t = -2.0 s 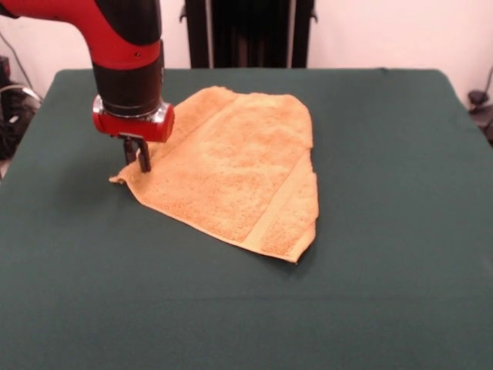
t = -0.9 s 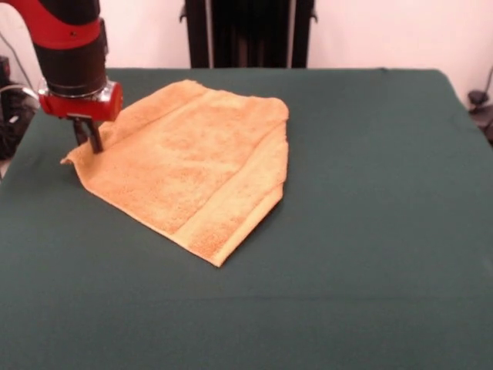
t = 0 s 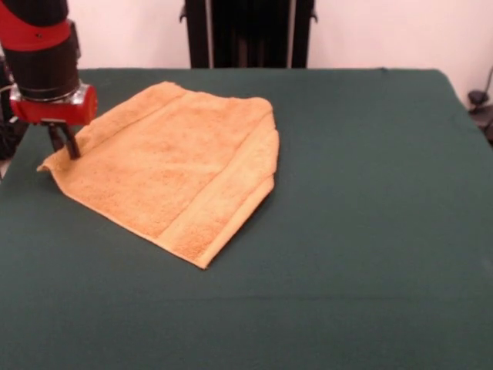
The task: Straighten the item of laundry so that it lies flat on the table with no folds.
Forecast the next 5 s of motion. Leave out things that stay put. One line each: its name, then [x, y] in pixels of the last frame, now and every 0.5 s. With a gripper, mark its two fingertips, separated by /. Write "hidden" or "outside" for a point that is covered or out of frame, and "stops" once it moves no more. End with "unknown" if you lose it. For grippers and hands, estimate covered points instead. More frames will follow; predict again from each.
orange towel: [173, 167] [161, 169] [161, 169] [152, 170] [145, 170] [141, 171] [130, 172] stops
gripper: [69, 161]/[68, 161] [59, 165]/[59, 165] [59, 165]/[59, 165] [48, 166]/[48, 166] [40, 170]/[40, 170] [38, 171]/[37, 171] [22, 176]/[21, 176] [18, 178]/[18, 178] stops

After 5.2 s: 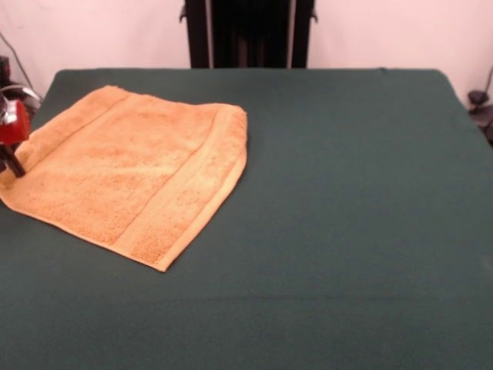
orange towel: [127, 172] [127, 172] [127, 172] [127, 172] [127, 172] [126, 173] [126, 173] [125, 177] [122, 186] [116, 198] [113, 208]
gripper: [18, 180]/[18, 180] [19, 180]/[19, 180] [19, 180]/[19, 180] [19, 180]/[19, 180] [19, 182]/[18, 182] [18, 183]/[18, 183] [17, 185]/[17, 185] [13, 196]/[13, 196] [8, 220]/[8, 220] [4, 250]/[4, 250] [3, 270]/[3, 270]

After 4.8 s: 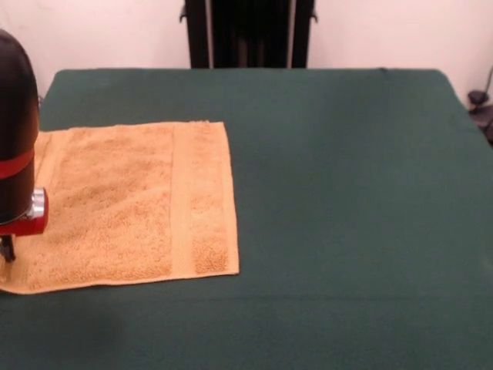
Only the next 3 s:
orange towel: [113, 206] [112, 211] [111, 216] [109, 220] [109, 222] [108, 223] [106, 227]
gripper: [4, 261]/[4, 261] [5, 277]/[5, 277] [5, 288]/[4, 288] [4, 299]/[4, 299] [5, 305]/[5, 305] [5, 306]/[5, 306] [15, 313]/outside

